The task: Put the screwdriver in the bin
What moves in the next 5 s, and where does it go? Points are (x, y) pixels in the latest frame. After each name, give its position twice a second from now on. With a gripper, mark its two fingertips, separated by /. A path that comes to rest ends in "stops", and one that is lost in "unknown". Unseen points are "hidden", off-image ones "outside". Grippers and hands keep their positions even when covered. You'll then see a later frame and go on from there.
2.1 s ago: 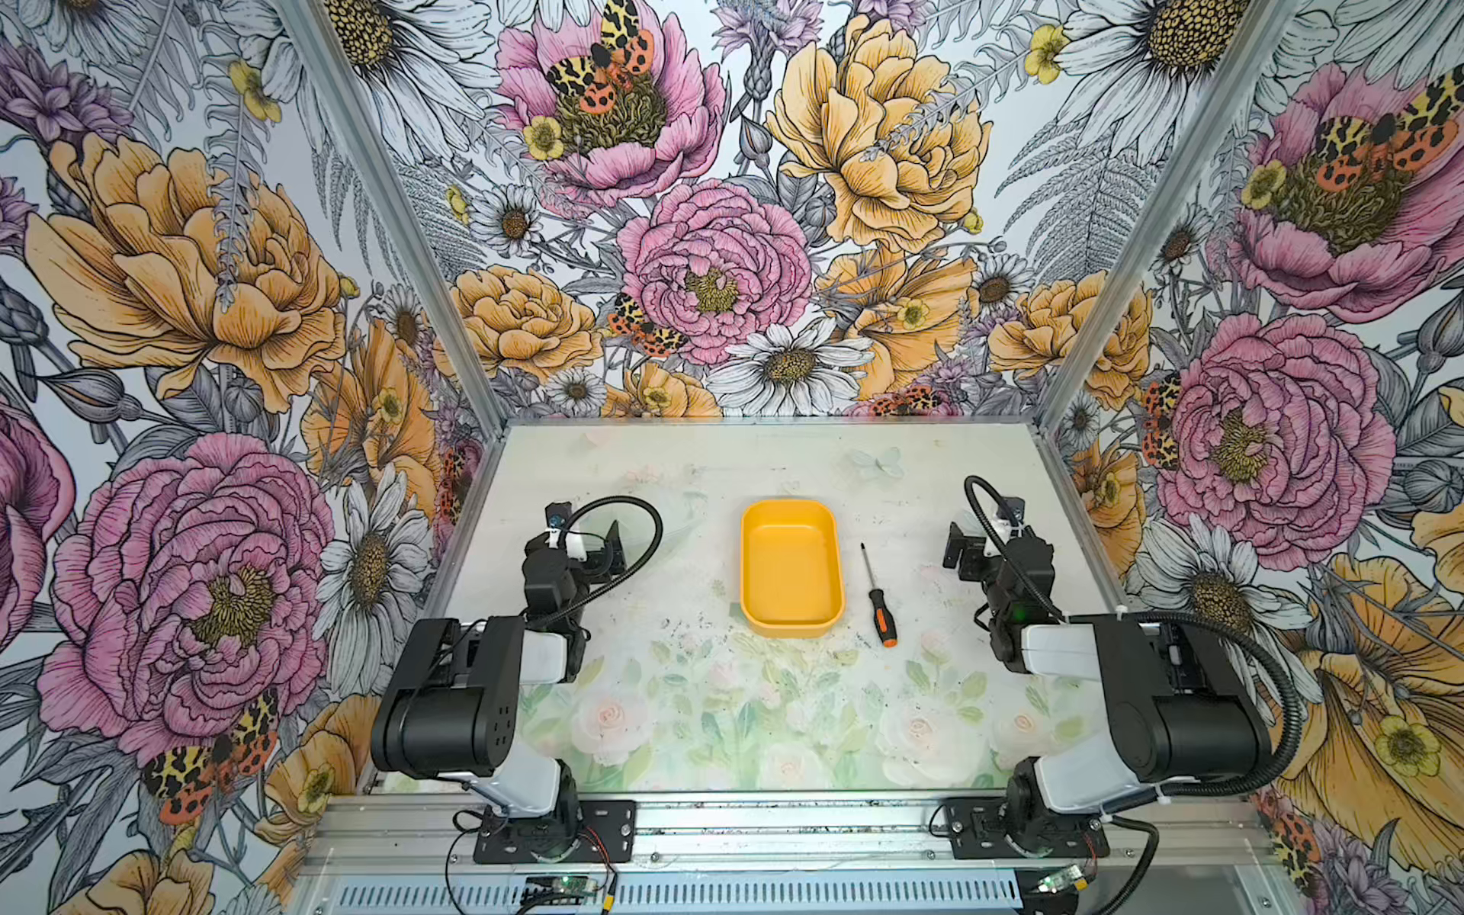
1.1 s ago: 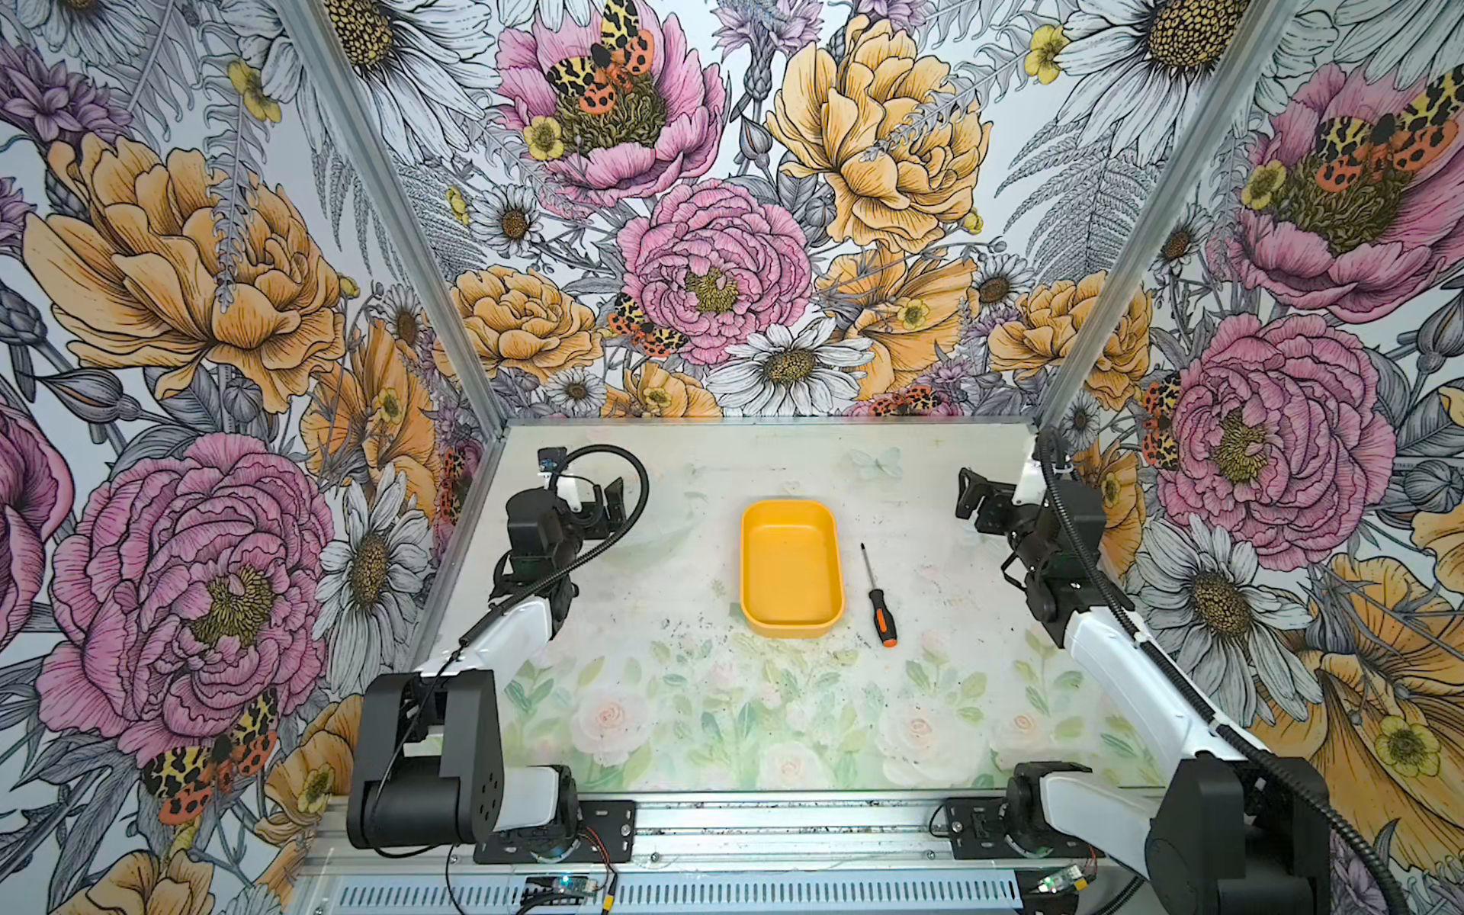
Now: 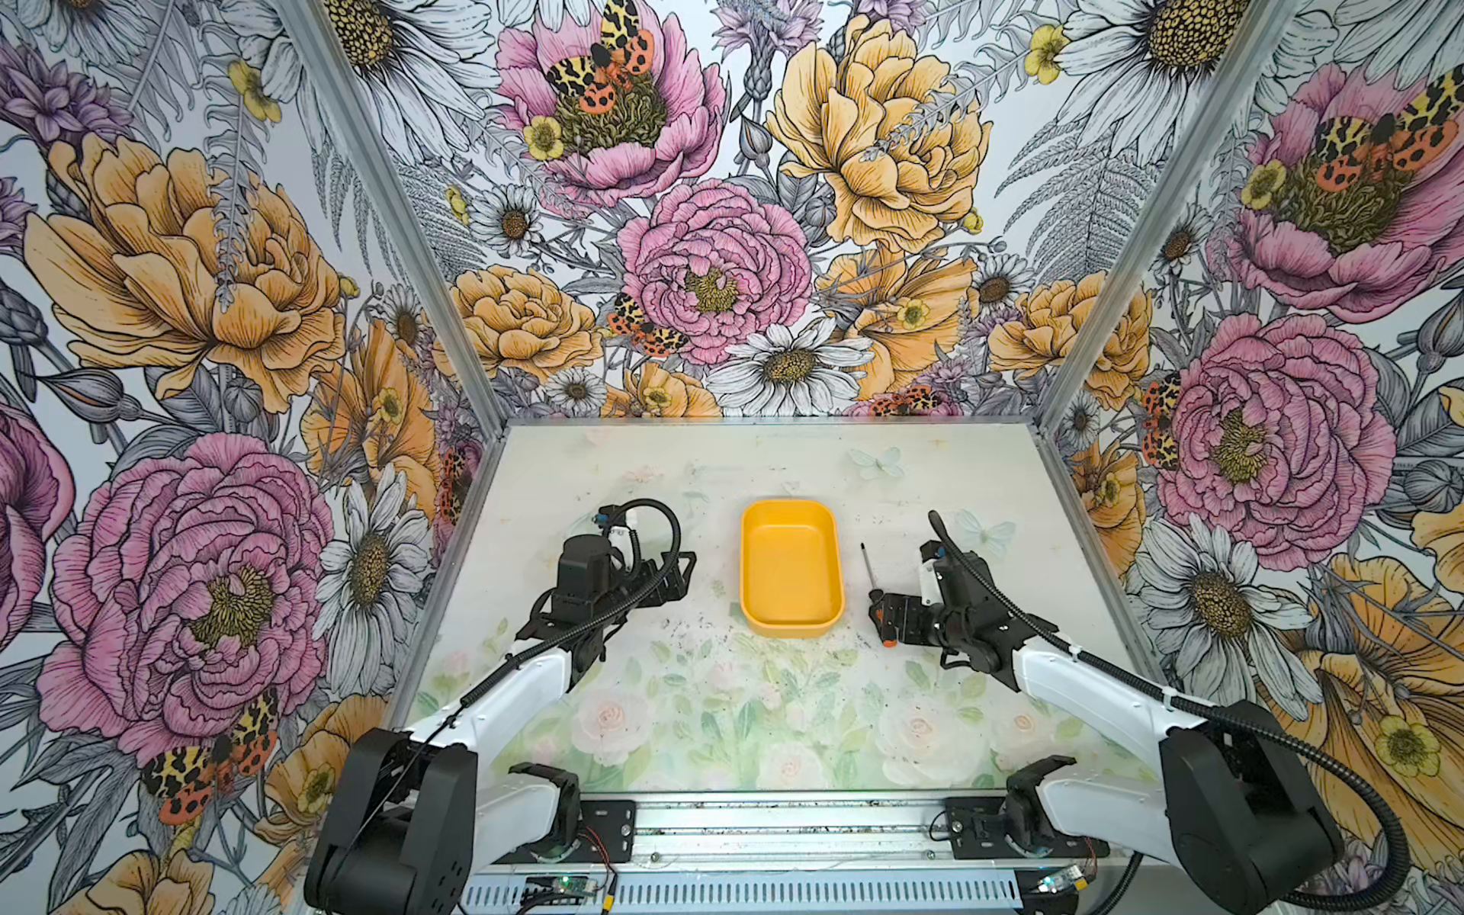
black and orange screwdriver: (878, 599) (878, 599) (878, 599) (878, 599) (878, 601) (881, 582) (870, 518) (823, 490) hidden hidden (798, 576)
right gripper: (869, 613)/(883, 595) (865, 608)/(878, 590) (862, 615)/(881, 599) (866, 615)/(885, 605) (870, 614)/(886, 606) (873, 595)/(889, 589) (861, 538)/(877, 531) (805, 526)/(823, 519) (784, 571)/(802, 564) (783, 587)/(802, 583) (786, 595)/(805, 593)

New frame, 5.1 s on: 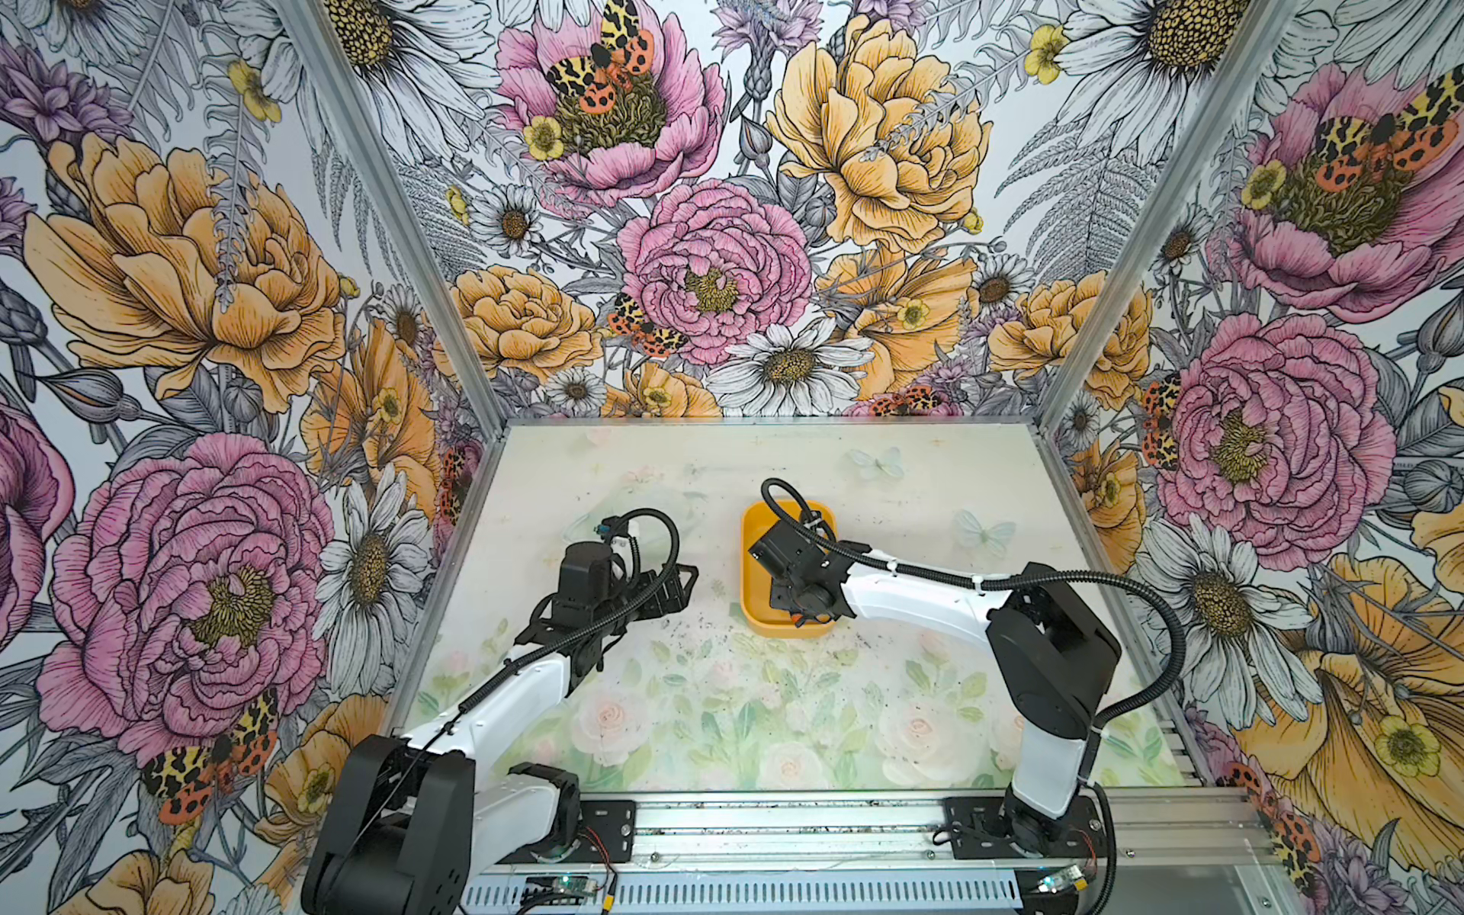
left gripper: (698, 567)/(670, 563) (698, 571)/(670, 566) (697, 572)/(669, 567) (695, 572)/(668, 567) (695, 571)/(668, 566) (681, 538)/(652, 534) (640, 517)/(603, 515) (611, 522)/(565, 524) stops
right gripper: (787, 597)/(805, 595) (787, 606)/(805, 604) (786, 608)/(806, 606) (784, 608)/(808, 605) (772, 591)/(810, 591) (829, 551)/(861, 544) (905, 543)/(939, 537) (941, 540)/(982, 538) (956, 531)/(1001, 530) stops

